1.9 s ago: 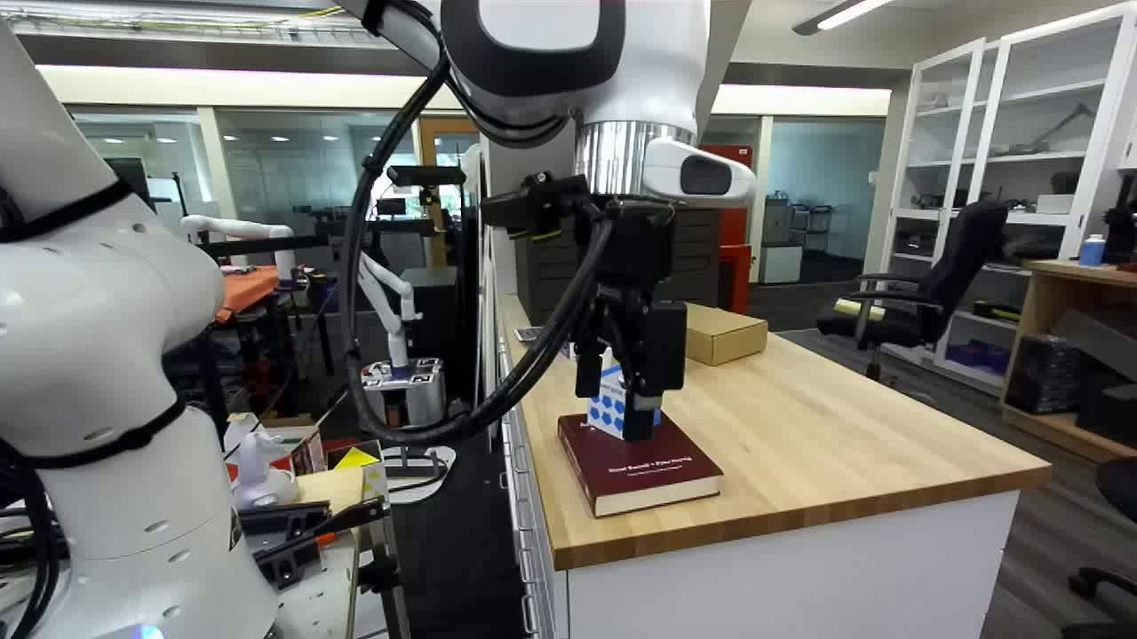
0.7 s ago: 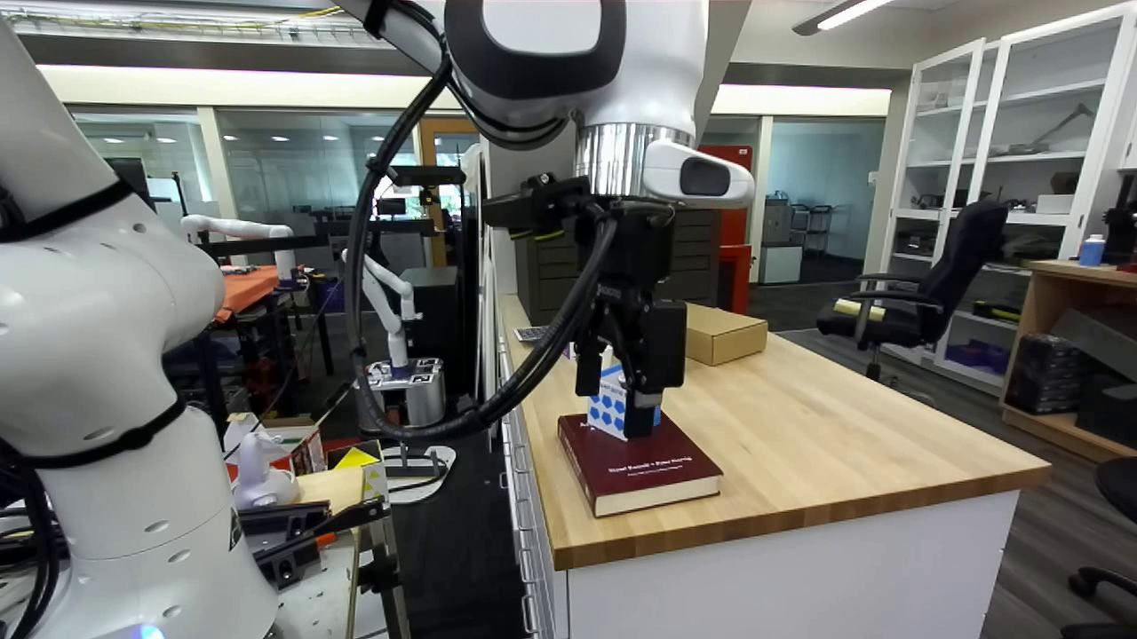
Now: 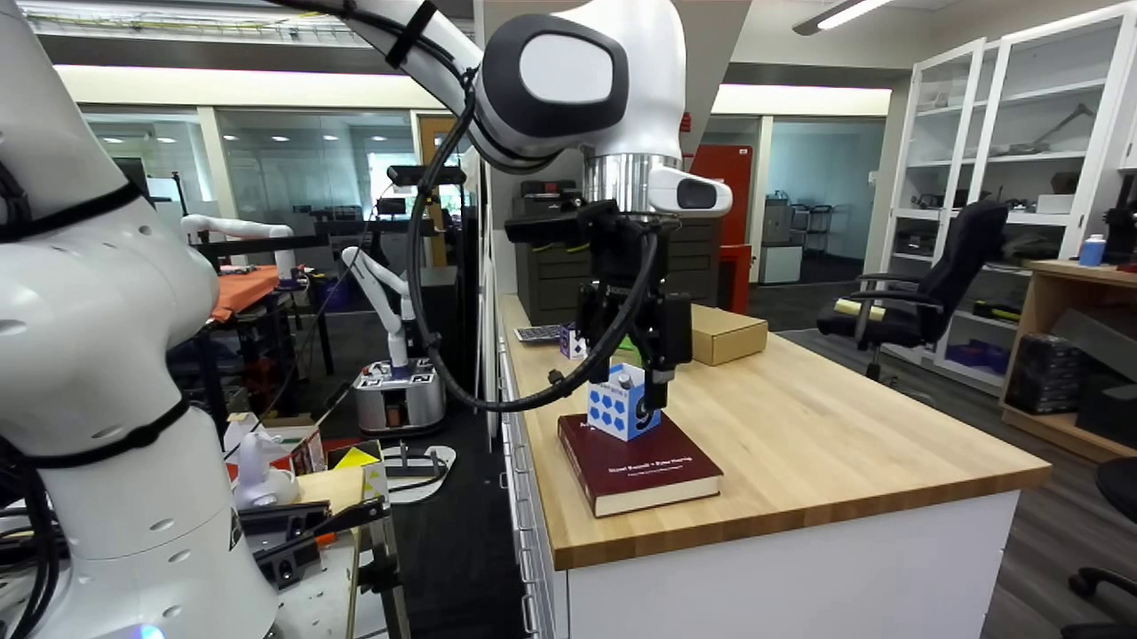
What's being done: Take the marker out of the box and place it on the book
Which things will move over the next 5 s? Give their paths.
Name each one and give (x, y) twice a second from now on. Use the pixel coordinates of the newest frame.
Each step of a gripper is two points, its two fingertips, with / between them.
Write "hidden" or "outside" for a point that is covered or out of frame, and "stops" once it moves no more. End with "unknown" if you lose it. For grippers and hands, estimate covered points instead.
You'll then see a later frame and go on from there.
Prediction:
gripper: (654, 408)/(602, 384) (654, 383)/(606, 363) (644, 354)/(596, 341) (641, 351)/(593, 340) (642, 353)/(595, 342) (653, 374)/(606, 362) (644, 373)/(598, 362) (637, 368)/(592, 359) (639, 376)/(593, 366) (643, 382)/(597, 372) (647, 386)/(601, 375)

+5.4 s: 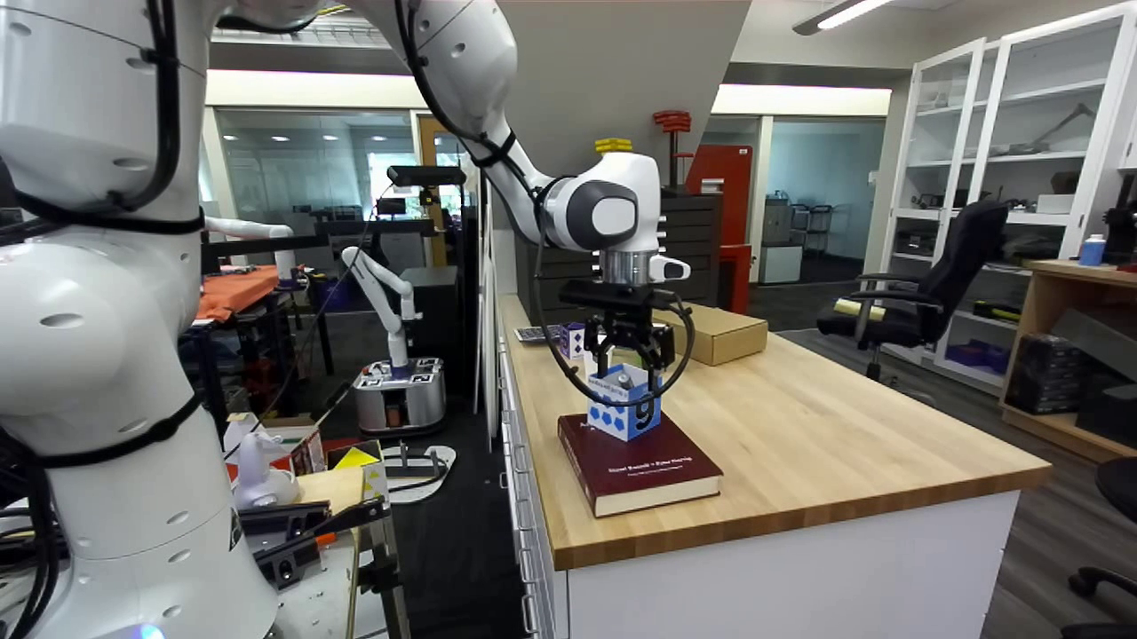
gray and black marker: (629, 398) (629, 398) (633, 395) (627, 371) (631, 350) (648, 363) (661, 393) (655, 431) (646, 438) (634, 440) (626, 449)
gripper: (652, 388)/(605, 377) (644, 390)/(619, 384) (638, 383)/(626, 382) (626, 361)/(614, 361) (625, 340)/(614, 340) (638, 346)/(627, 345) (643, 378)/(632, 376) (636, 418)/(626, 414) (633, 436)/(623, 432) (624, 445)/(613, 441) (614, 464)/(597, 459)

